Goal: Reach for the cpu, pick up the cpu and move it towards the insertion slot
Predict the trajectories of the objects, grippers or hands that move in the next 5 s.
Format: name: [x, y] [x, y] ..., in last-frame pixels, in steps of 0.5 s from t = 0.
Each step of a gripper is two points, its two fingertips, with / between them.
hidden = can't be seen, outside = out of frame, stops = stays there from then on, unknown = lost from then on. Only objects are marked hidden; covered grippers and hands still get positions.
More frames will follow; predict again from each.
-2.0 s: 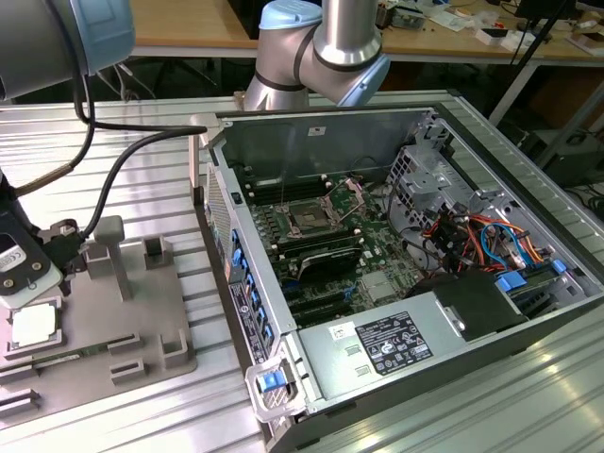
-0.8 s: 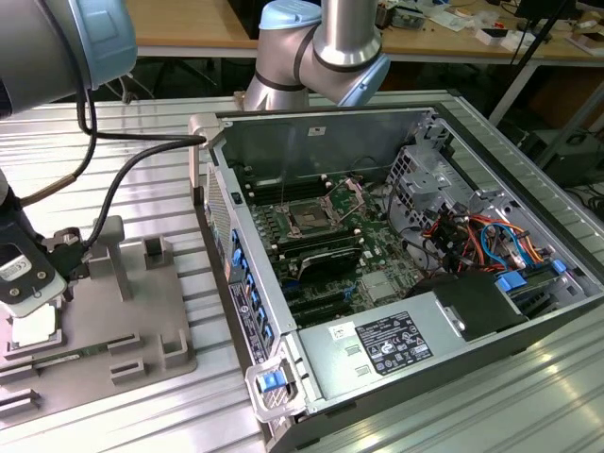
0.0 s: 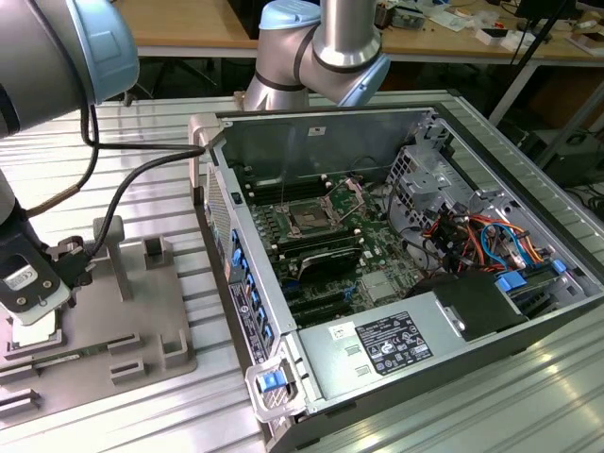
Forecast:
black two-finger gripper: [3, 317]/[72, 305] [4, 320]/[73, 308] [4, 325]/[73, 313] [4, 330]/[71, 317] [3, 333]/[70, 320] [3, 334]/[69, 321] [2, 335]/[68, 321] [2, 335]/[67, 321] stops

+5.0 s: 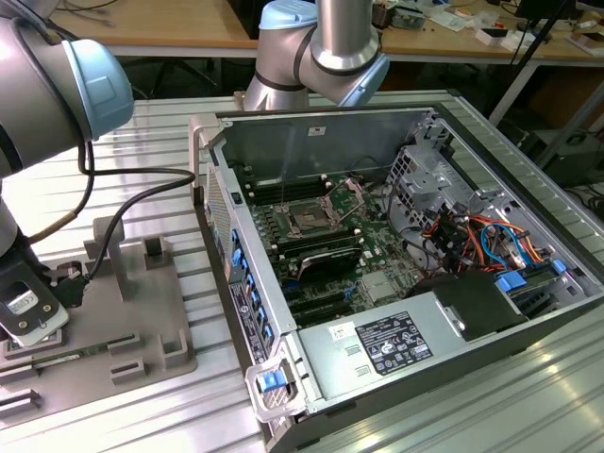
black two-finger gripper: [6, 333]/[63, 322] [10, 332]/[59, 322] [11, 331]/[58, 321] [11, 330]/[58, 321] [10, 329]/[57, 319] [9, 327]/[56, 318] [9, 327]/[55, 317] stops

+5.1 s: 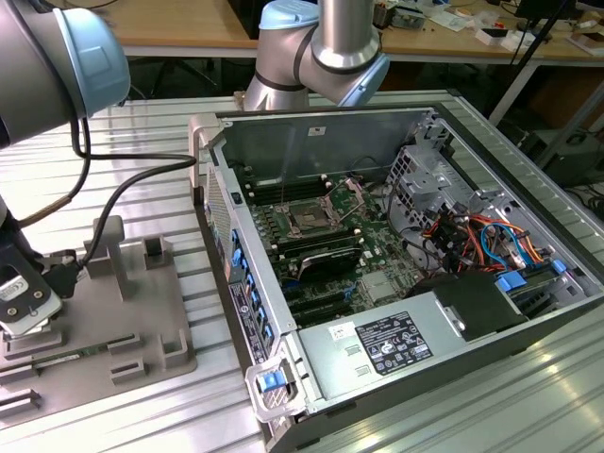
square silver CPU: [28, 316] [28, 316] [28, 315] [26, 314] [25, 312] [24, 310] [24, 310] [23, 309] [22, 308] [20, 306] [19, 303]
black two-finger gripper: [6, 322]/[52, 314] [6, 322]/[52, 314] [5, 321]/[52, 314] [4, 320]/[51, 312] [3, 318]/[50, 310] [1, 316]/[48, 309] [1, 316]/[48, 309] [1, 316]/[48, 308] [0, 314]/[47, 307] stops

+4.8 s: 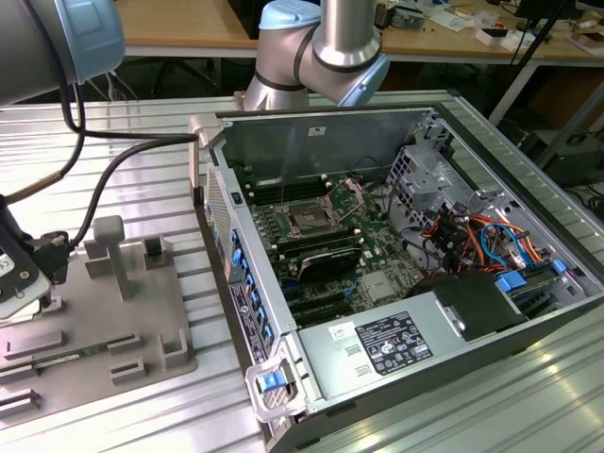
square silver CPU: [20, 304] [18, 303] [17, 301] [15, 298] [14, 296] [13, 296] [13, 294] [11, 292] stops
black two-finger gripper: [0, 310]/[45, 304] [0, 309]/[44, 303] [0, 308]/[43, 301] [0, 306]/[42, 299] [0, 304]/[40, 297] [0, 304]/[40, 297] [0, 302]/[39, 296] [0, 300]/[38, 294] stops

